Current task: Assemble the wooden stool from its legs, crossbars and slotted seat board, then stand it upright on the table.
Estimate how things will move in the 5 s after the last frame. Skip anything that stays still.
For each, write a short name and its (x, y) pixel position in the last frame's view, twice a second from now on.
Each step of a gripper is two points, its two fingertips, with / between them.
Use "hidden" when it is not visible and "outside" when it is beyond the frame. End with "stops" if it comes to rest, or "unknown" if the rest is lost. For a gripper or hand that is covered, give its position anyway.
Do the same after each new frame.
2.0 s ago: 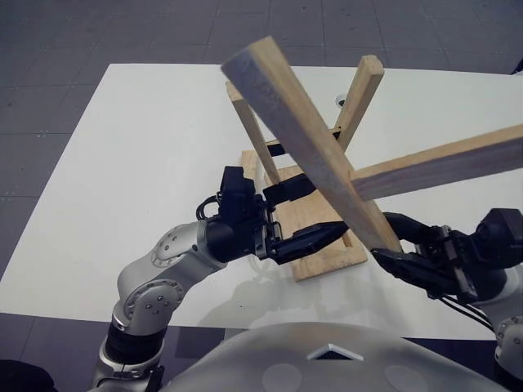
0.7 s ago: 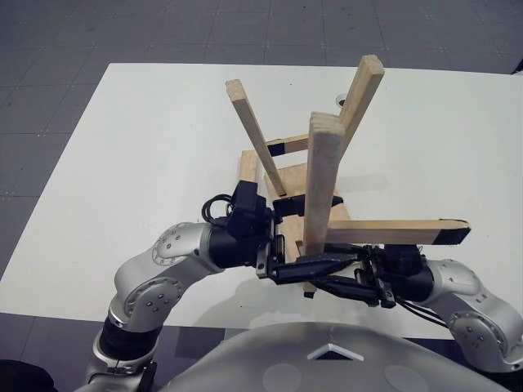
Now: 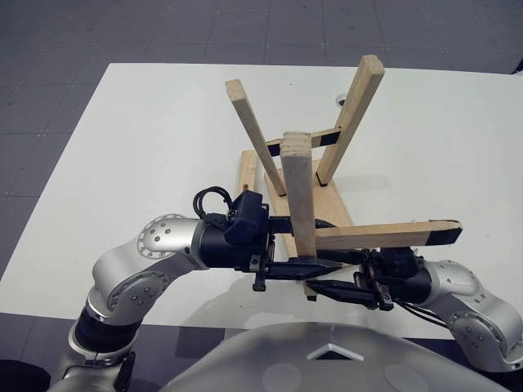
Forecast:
wooden seat board with two legs and crossbar: (314, 178) (314, 178) (314, 178) (314, 178) (314, 178) (313, 176) (314, 169) (318, 163) (319, 166) stops
wooden leg with attached crossbar: (328, 219) (313, 201) (283, 189) (286, 204) (288, 203) (291, 202) (297, 204) (298, 210) (290, 216) stops
left gripper: (335, 226)/(343, 265) (317, 209)/(331, 243) (294, 189)/(306, 218) (298, 205)/(307, 233) (298, 202)/(310, 227) (300, 203)/(311, 225) (306, 202)/(314, 226) (307, 204)/(312, 229) (303, 209)/(305, 236) stops
right gripper: (311, 252)/(305, 283) (331, 220)/(321, 246) (361, 174)/(346, 219) (365, 179)/(349, 220) (362, 178)/(346, 221) (364, 178)/(346, 220) (373, 183)/(352, 225) (438, 151)/(413, 188) (517, 95)/(490, 115) (517, 93)/(491, 104) (509, 93)/(483, 104)

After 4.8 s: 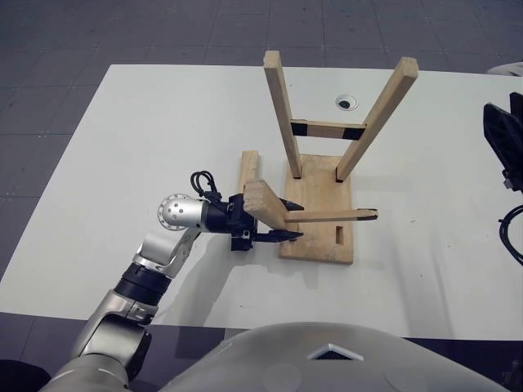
wooden seat board with two legs and crossbar: (322, 167) (322, 169) (322, 169) (316, 188) (316, 185) (316, 180) stops
wooden leg with attached crossbar: (291, 211) (288, 214) (288, 216) (297, 258) (297, 251) (292, 239) (292, 230) (293, 229) (293, 229) (292, 232) (292, 235)
left gripper: (305, 208)/(304, 234) (302, 211)/(302, 236) (303, 212)/(302, 238) (297, 244)/(297, 274) (291, 222)/(295, 266) (285, 206)/(291, 258) (273, 169)/(283, 245) (310, 106)/(336, 218) (360, 38)/(404, 189) (356, 29)/(404, 178) (339, 34)/(387, 173)
right gripper: (512, 93)/(486, 104) (503, 93)/(477, 105) (502, 95)/(473, 108) (494, 96)/(465, 111) (493, 100)/(463, 114) (495, 100)/(463, 116) (494, 104)/(463, 120) (487, 108)/(456, 122) (480, 110)/(448, 124) stops

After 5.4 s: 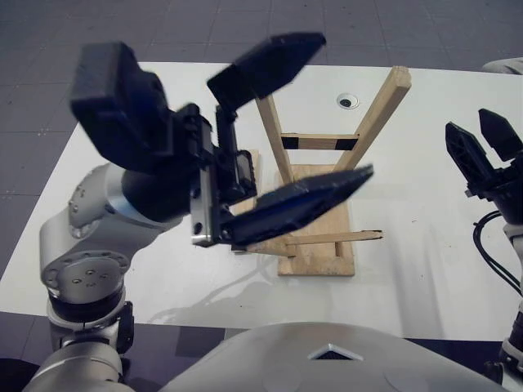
wooden leg with slot: (245, 198) (245, 198) (246, 199) (251, 202) (252, 202) (250, 201) (246, 200) (243, 198) (237, 136) (231, 74) (240, 31)
left gripper: (325, 38)/(373, 168) (161, 32)/(245, 32) (174, 166)/(237, 168) (189, 192)/(249, 196) (194, 188)/(255, 193) (206, 209)/(258, 218) (214, 206)/(253, 213) (221, 204)/(248, 207) (219, 143)/(246, 159) (216, 83)/(244, 111) (222, 45)/(249, 83)
right gripper: (480, 109)/(448, 122) (493, 105)/(456, 114) (518, 97)/(483, 92) (497, 104)/(459, 102) (490, 110)/(453, 107) (489, 110)/(452, 107) (492, 108)/(455, 105) (495, 106)/(458, 102) (446, 74)/(412, 96) (397, 41)/(367, 90) (347, 20)/(321, 91)

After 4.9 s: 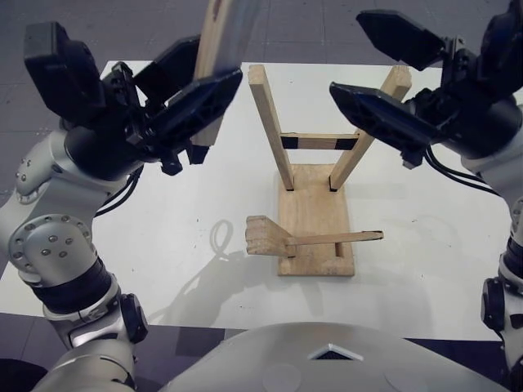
wooden leg with slot: (226, 24) (295, 58) (330, 80) (342, 94) (340, 97) (360, 93) (411, 95) (454, 143) (451, 198) (430, 219) (427, 223)
left gripper: (214, 34)/(243, 72) (253, 88)/(275, 128) (270, 123)/(288, 164) (275, 145)/(288, 187) (273, 149)/(287, 191) (270, 141)/(285, 189) (263, 124)/(277, 183) (245, 139)/(257, 193) (244, 156)/(253, 208) (245, 161)/(253, 212) (246, 162)/(253, 213)
right gripper: (357, 16)/(330, 85) (306, 38)/(284, 118) (273, 71)/(261, 147) (254, 111)/(253, 173) (248, 129)/(250, 169) (266, 121)/(267, 160) (320, 108)/(318, 145) (391, 136)/(386, 167) (390, 195)/(389, 224) (367, 215)/(368, 244) (362, 215)/(362, 245)

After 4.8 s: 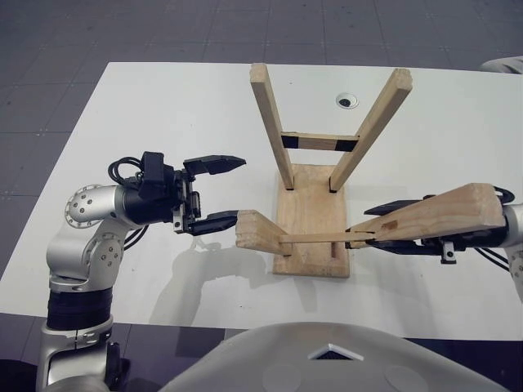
wooden seat board with two legs and crossbar: (316, 178) (316, 178) (316, 178) (318, 178) (320, 177) (322, 166) (324, 155) (327, 150) (330, 152) stops
wooden leg with attached crossbar: (284, 235) (284, 235) (284, 235) (283, 233) (283, 230) (279, 208) (275, 185) (274, 172) stops
wooden leg with slot: (430, 218) (423, 230) (415, 232) (405, 236) (395, 241) (384, 225) (372, 209) (367, 199) (374, 199) stops
left gripper: (246, 162)/(253, 213) (247, 162)/(253, 213) (247, 162)/(253, 213) (237, 143)/(248, 198) (226, 124)/(243, 183) (269, 140)/(295, 193) (311, 156)/(348, 204) (329, 159)/(373, 201) (310, 143)/(358, 178) (295, 132)/(350, 165) (300, 139)/(347, 166)
right gripper: (364, 212)/(364, 242) (359, 220)/(359, 250) (356, 221)/(355, 251) (350, 224)/(349, 253) (344, 226)/(342, 255) (338, 210)/(333, 238) (332, 193)/(324, 222) (331, 184)/(320, 212) (337, 186)/(326, 213) stops

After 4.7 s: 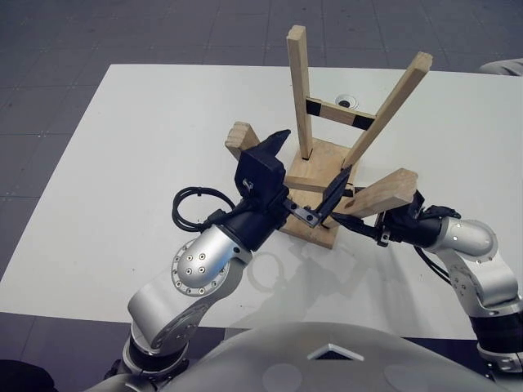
wooden leg with attached crossbar: (276, 169) (277, 172) (277, 176) (275, 180) (275, 179) (275, 178) (274, 178) (274, 177) (275, 177) stops
wooden leg with slot: (374, 198) (376, 200) (377, 200) (377, 199) (376, 197) (374, 193) (373, 189) (374, 187) (375, 187) stops
left gripper: (291, 130)/(352, 165) (307, 147)/(342, 167) (321, 166)/(334, 174) (324, 184)/(333, 191) (318, 194)/(326, 201) (294, 213)/(300, 222) (270, 232)/(273, 244) (241, 218)/(246, 227) (211, 187)/(219, 191) (208, 172)/(218, 172) (261, 191)/(269, 196)

